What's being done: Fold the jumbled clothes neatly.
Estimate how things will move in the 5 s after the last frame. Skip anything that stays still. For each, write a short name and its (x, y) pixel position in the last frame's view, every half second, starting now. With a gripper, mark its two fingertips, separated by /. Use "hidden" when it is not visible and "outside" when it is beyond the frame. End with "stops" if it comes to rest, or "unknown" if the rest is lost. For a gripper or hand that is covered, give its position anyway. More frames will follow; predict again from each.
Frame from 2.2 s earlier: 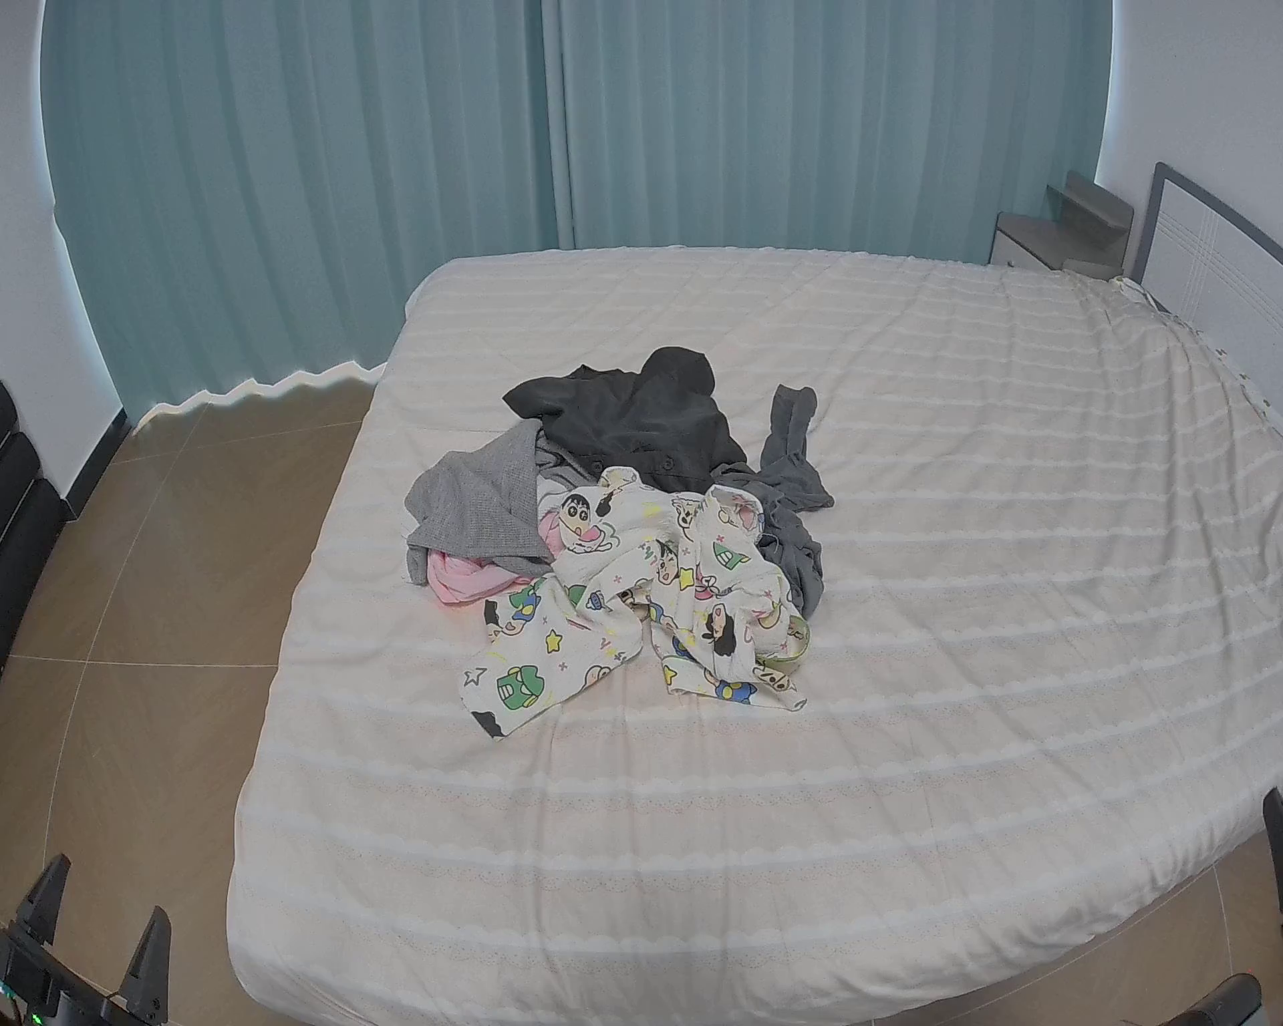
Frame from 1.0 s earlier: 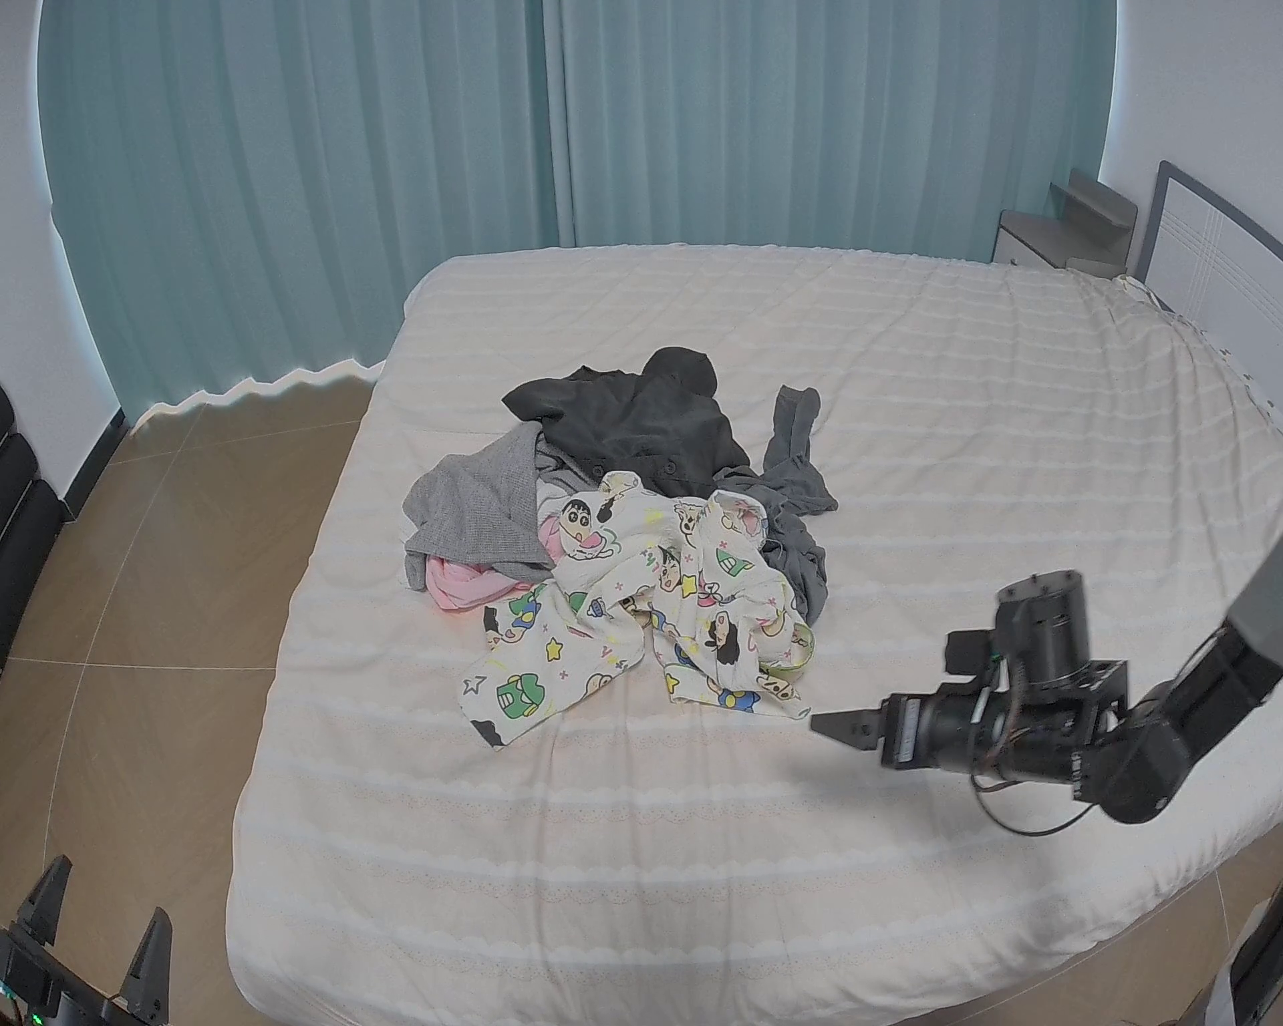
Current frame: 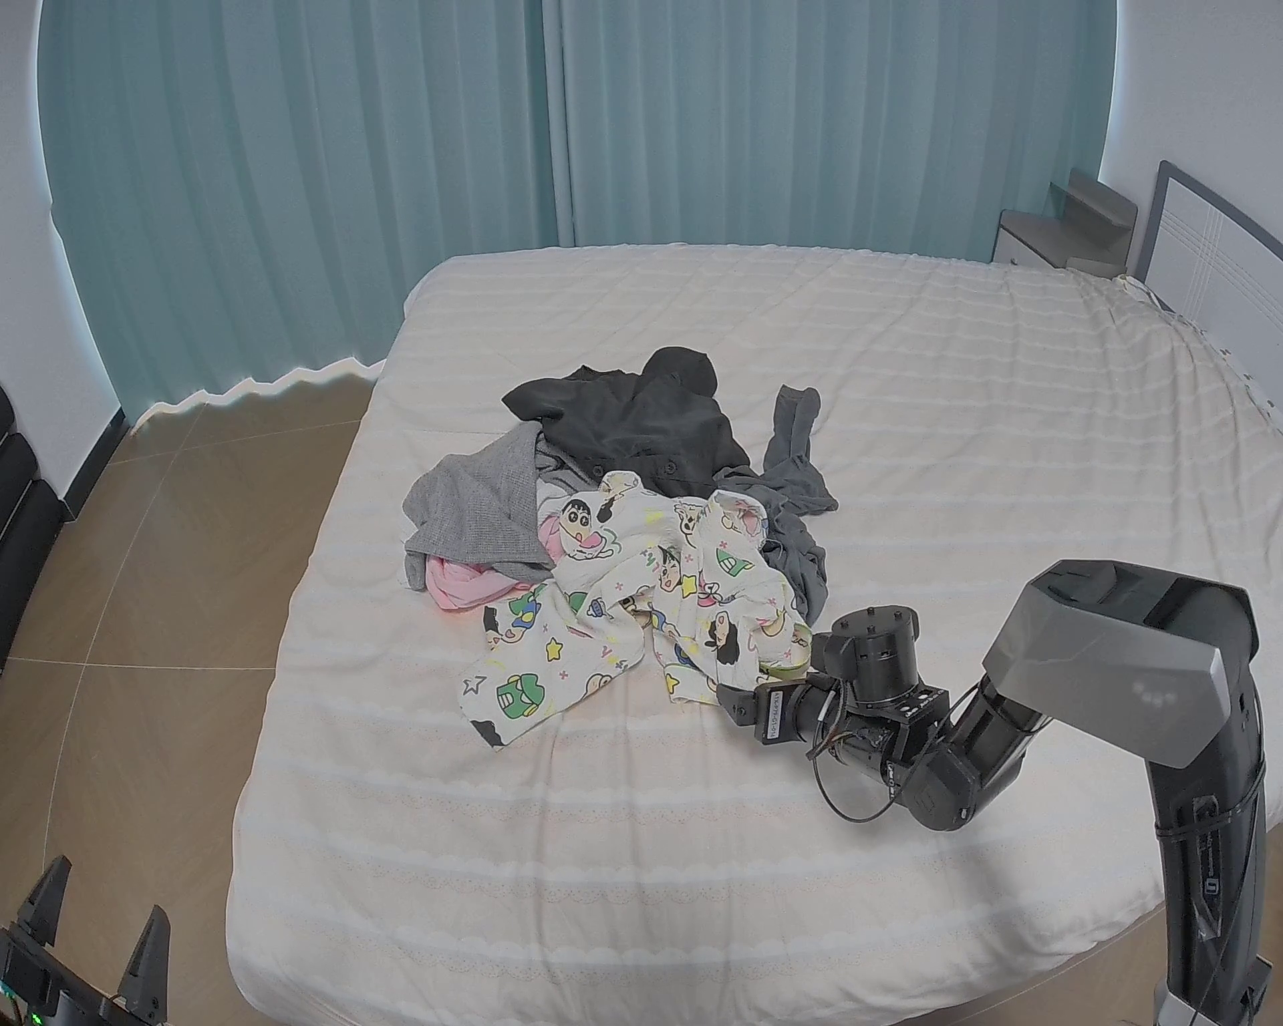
white cartoon-print pajama shirt: (644, 603) (641, 601) (652, 596) (689, 590) (726, 566) (762, 537) (746, 517) (726, 509) (734, 518) (743, 510) (755, 504)
robot's left gripper: (65, 866)/(155, 915) (65, 866)/(155, 915) (65, 866)/(155, 915) (65, 865)/(157, 917) outside/(64, 880) (239, 829)/(324, 961) (413, 787)/(491, 909) (492, 795)/(594, 890) (491, 744)/(618, 799) (518, 764)/(641, 818) (478, 743)/(602, 781)
robot's right gripper: (721, 677)/(806, 669) (742, 676)/(759, 674) (767, 658)/(772, 659) (831, 553)/(836, 554) (882, 412)/(885, 415) (864, 273)/(867, 278) (795, 190)/(800, 198) (759, 183)/(764, 191) (774, 202)/(779, 210) (797, 186)/(801, 195) (829, 187)/(832, 195)

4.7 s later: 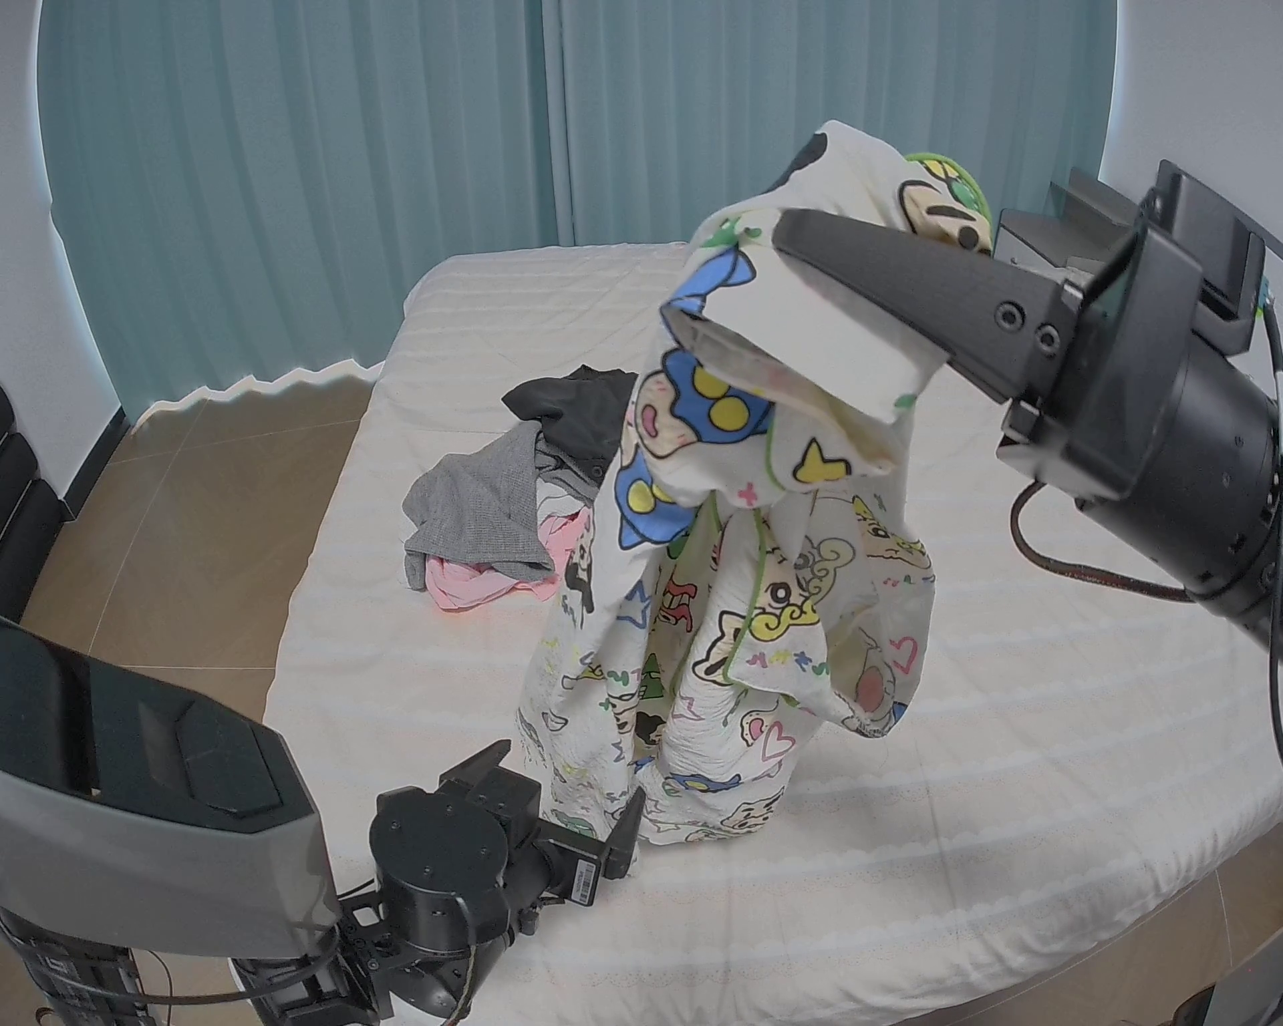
white cartoon-print pajama shirt: (746, 503) (762, 505) (767, 502) (788, 519) (833, 564) (796, 558) (739, 540) (682, 521) (682, 555) (682, 561) (682, 539)
robot's left gripper: (503, 743)/(628, 786) (458, 748)/(582, 788) (493, 751)/(613, 784) (553, 773)/(585, 781) (516, 756)/(522, 757) (409, 626)/(414, 627) (226, 305)/(231, 303) (168, 365)/(173, 364) (164, 408)/(169, 406) stops
robot's right gripper: (805, 191)/(809, 199) (839, 183)/(841, 191) (841, 180)/(844, 188) (852, 172)/(854, 180) (974, 235)/(975, 241) (1121, 334)/(1122, 338) (1213, 321)/(1214, 325) (1240, 353)/(1240, 357) stops

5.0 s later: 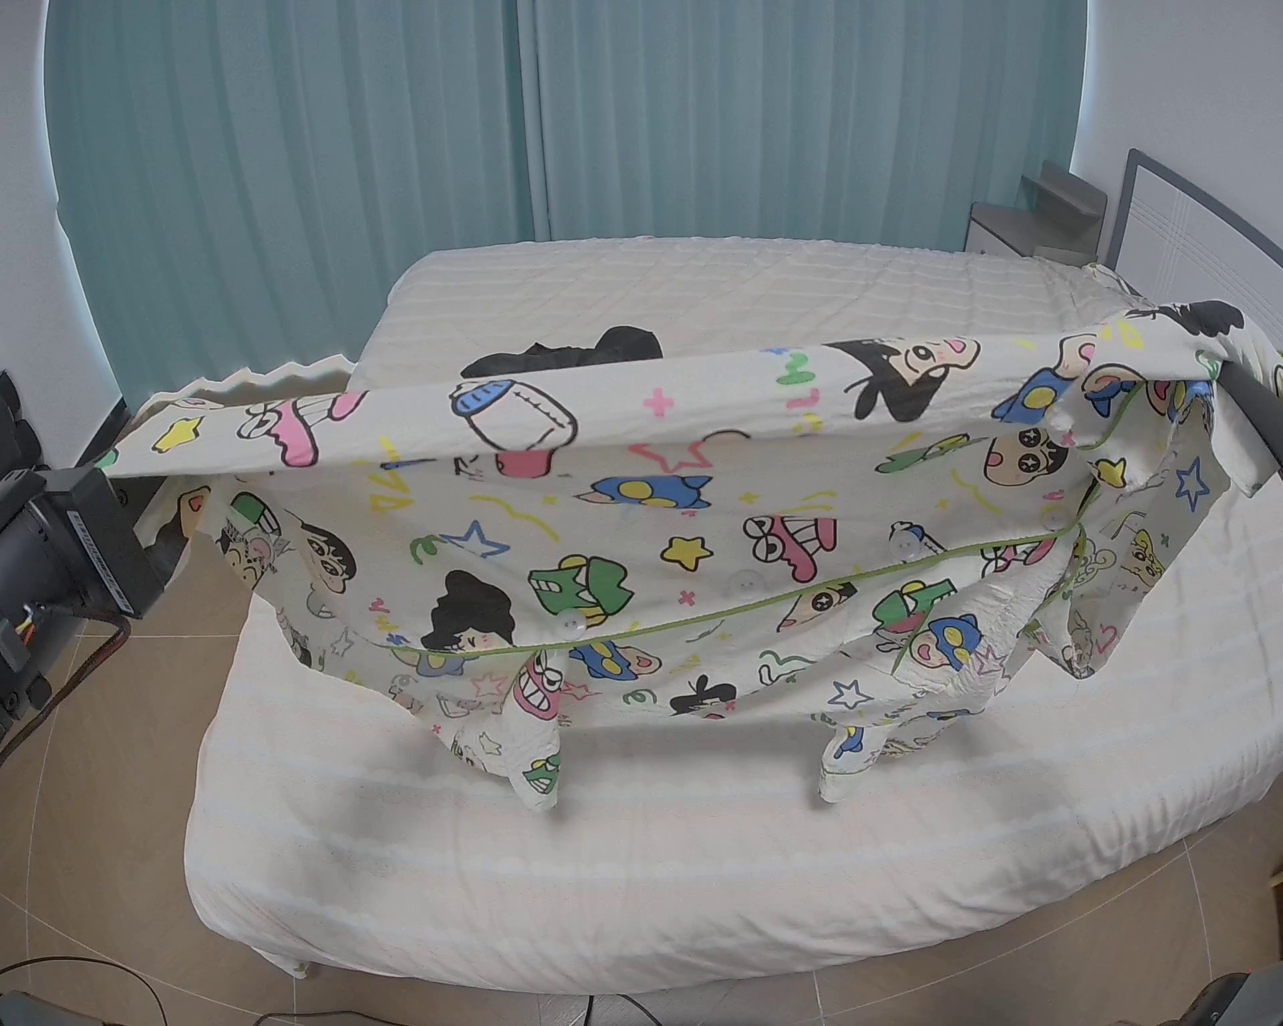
white cartoon-print pajama shirt: (682, 539) (683, 556) (682, 549) (682, 555) (683, 549) (688, 557) (693, 554) (698, 568) (703, 587) (715, 626) (739, 692)
robot's left gripper: (166, 417)/(171, 416) (166, 417)/(171, 416) (162, 415)/(166, 414) (157, 423)/(161, 422) (157, 428)/(161, 427) (166, 444)/(170, 443) (168, 451)/(173, 451) (172, 464)/(177, 464) (176, 497)/(181, 497) (186, 563)/(190, 564) (262, 674)/(267, 674)
robot's right gripper: (1232, 356)/(1232, 359) (1236, 354)/(1237, 358) (1237, 353)/(1237, 356) (1236, 344)/(1236, 348) (1239, 336)/(1239, 340) (1240, 336)/(1240, 340) (1242, 329)/(1242, 333) (1243, 328)/(1243, 331) (1248, 361)/(1248, 365) (1255, 401)/(1255, 405) (1180, 534)/(1181, 536)

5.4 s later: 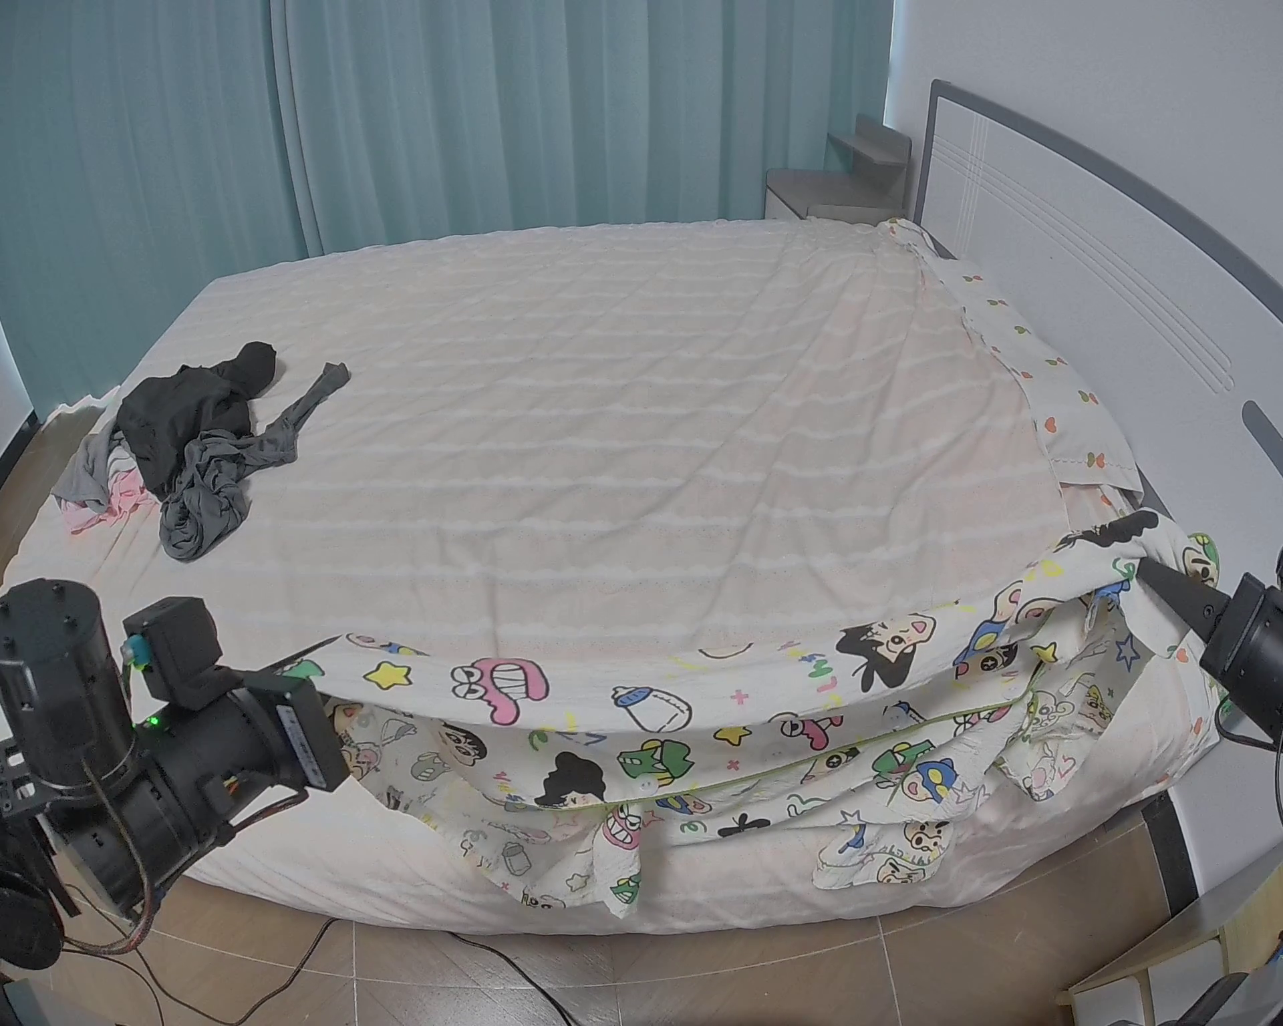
white cartoon-print pajama shirt: (758, 745) (745, 763) (735, 780) (735, 792) (735, 801) (740, 796) stops
robot's left gripper: (336, 644)/(342, 644) (389, 605)/(394, 604) (430, 601)/(436, 601) (458, 636)/(463, 635) (475, 639)/(479, 637) (423, 632)/(498, 590) (356, 605)/(426, 556) (421, 733)/(511, 695) (498, 920)/(593, 859) (535, 941)/(627, 876) (554, 945)/(647, 883)
robot's right gripper: (1146, 551)/(1148, 554) (1110, 527)/(1112, 529) (1062, 551)/(1065, 554) (1017, 587)/(1020, 589) (979, 596)/(981, 599) (957, 558)/(988, 616) (956, 534)/(983, 599) (951, 610)/(981, 675) (1027, 617)/(1038, 696) (1047, 599)/(1054, 679) (1049, 596)/(1056, 677)

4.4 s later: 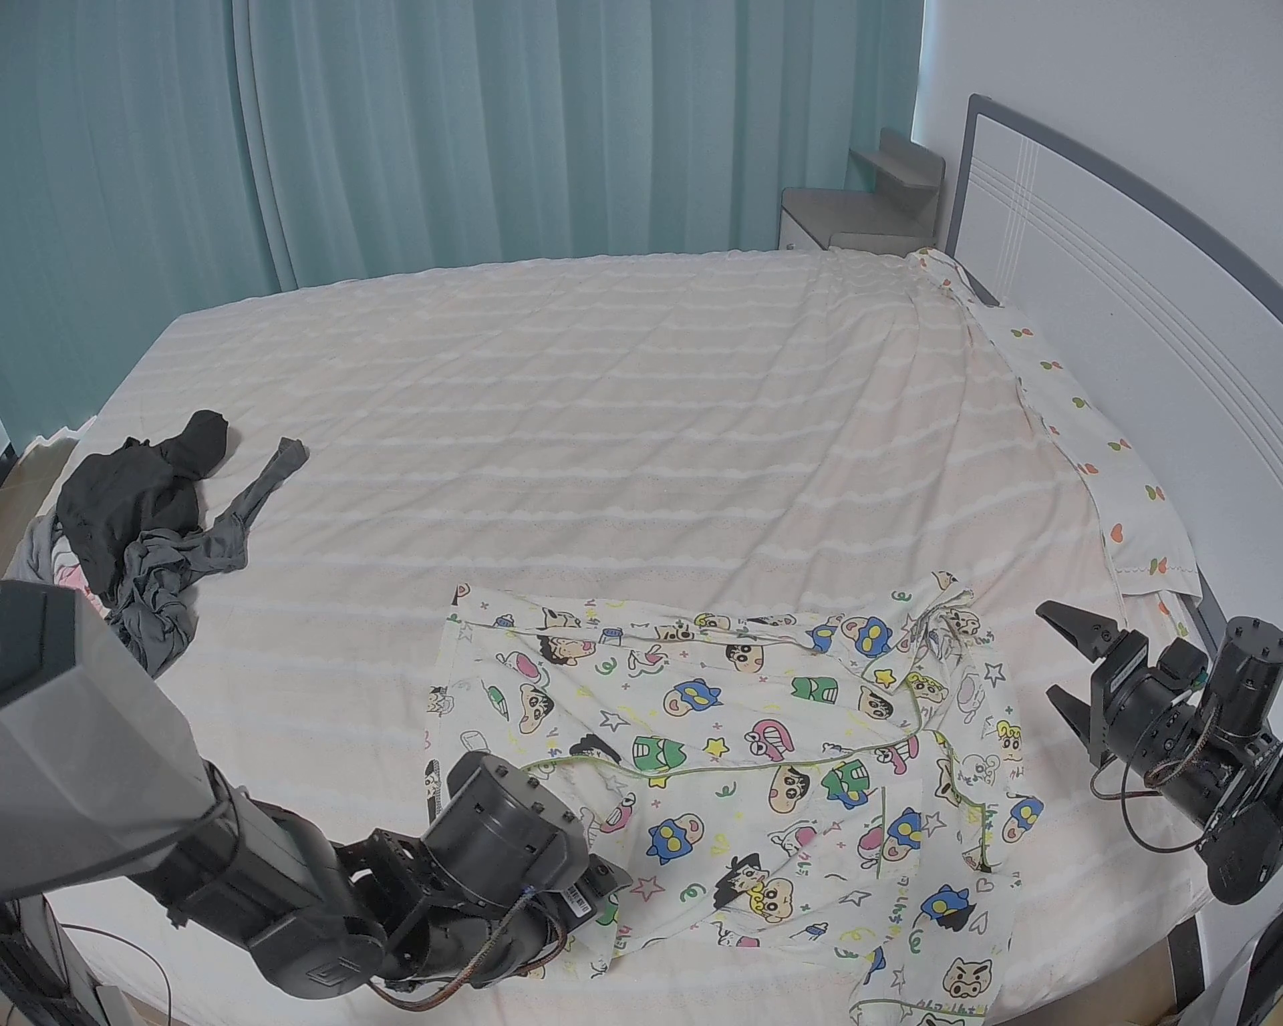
robot's left gripper: (532, 944)/(624, 878) (551, 943)/(644, 881) (569, 948)/(663, 888) (599, 901)/(605, 897) (552, 871)/(556, 869) (483, 795)/(487, 794) (451, 811)/(456, 810) (438, 821)/(471, 811) (369, 802)/(449, 761) (362, 829)/(413, 767) (355, 841)/(406, 779)
robot's right gripper: (1046, 600)/(1053, 680) (1049, 597)/(1055, 677) (1052, 594)/(1058, 674) (1052, 594)/(1058, 675) (1052, 594)/(1058, 675) (1051, 595)/(1058, 676) (1049, 600)/(1056, 680) (1031, 668)/(1060, 725) (1020, 661)/(1060, 692) (970, 678)/(1013, 696) (987, 701)/(988, 701)

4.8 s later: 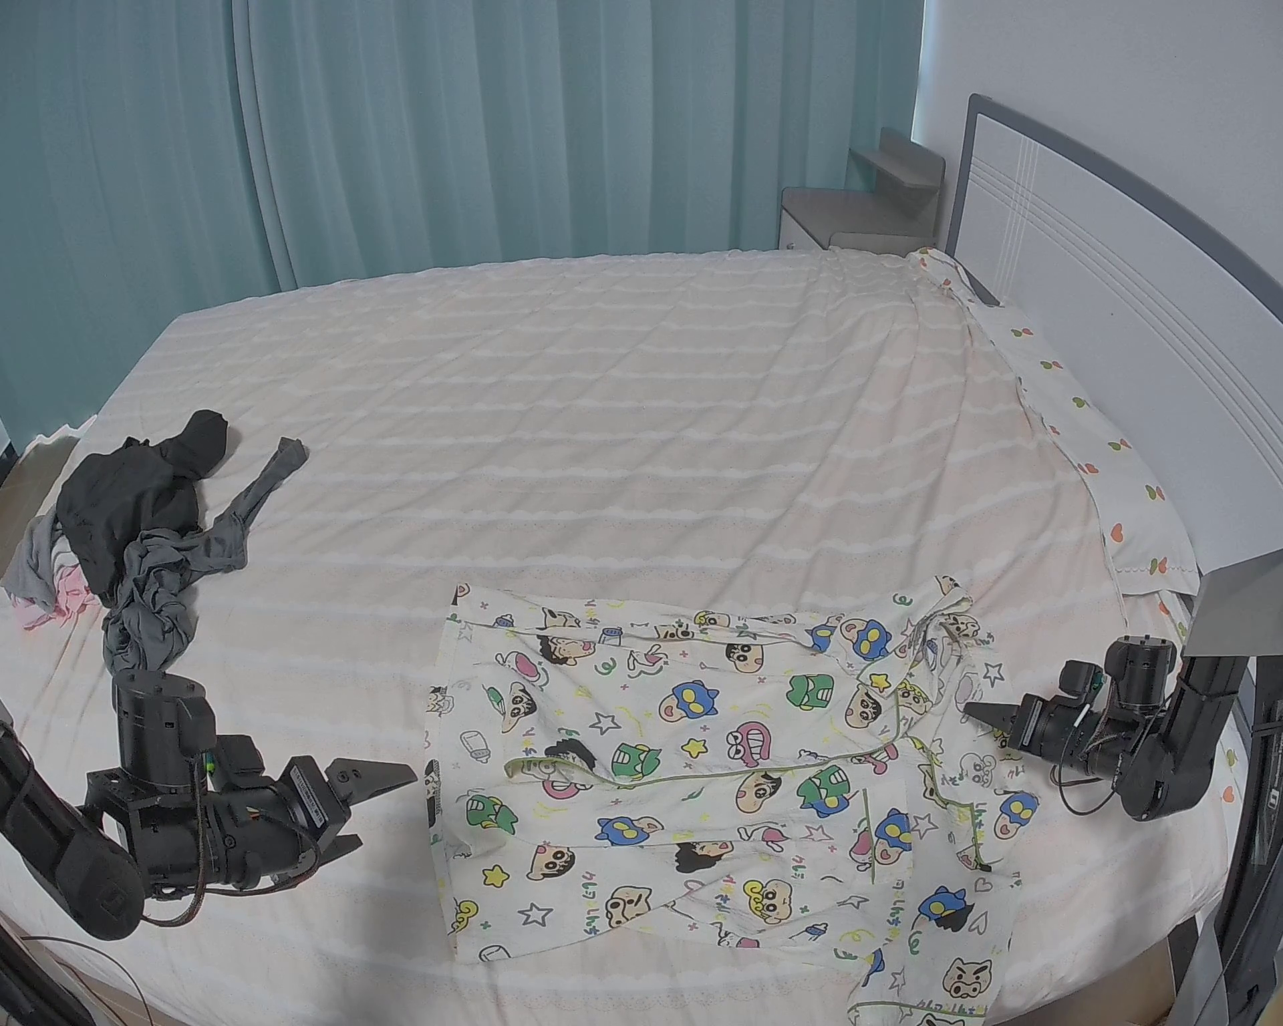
white cartoon-print pajama shirt: (730, 786) (740, 784) (750, 783) stops
robot's left gripper: (356, 837)/(407, 775) (354, 847)/(405, 786) (357, 852)/(409, 792) (371, 811)/(420, 741) (472, 773)/(543, 712) (518, 783)/(590, 723) (552, 751)/(619, 688) (539, 705)/(602, 638) (525, 731)/(596, 678) (547, 709)/(612, 650) (542, 619)/(606, 553)
robot's right gripper: (970, 699)/(992, 707) (1020, 695)/(1022, 696) (1060, 683)/(1062, 684) (1052, 667)/(1089, 696) (1077, 662)/(1098, 717) (1071, 670)/(1092, 726) (1068, 673)/(1089, 728) (1067, 674)/(1089, 729) (1063, 678)/(1085, 733) stops

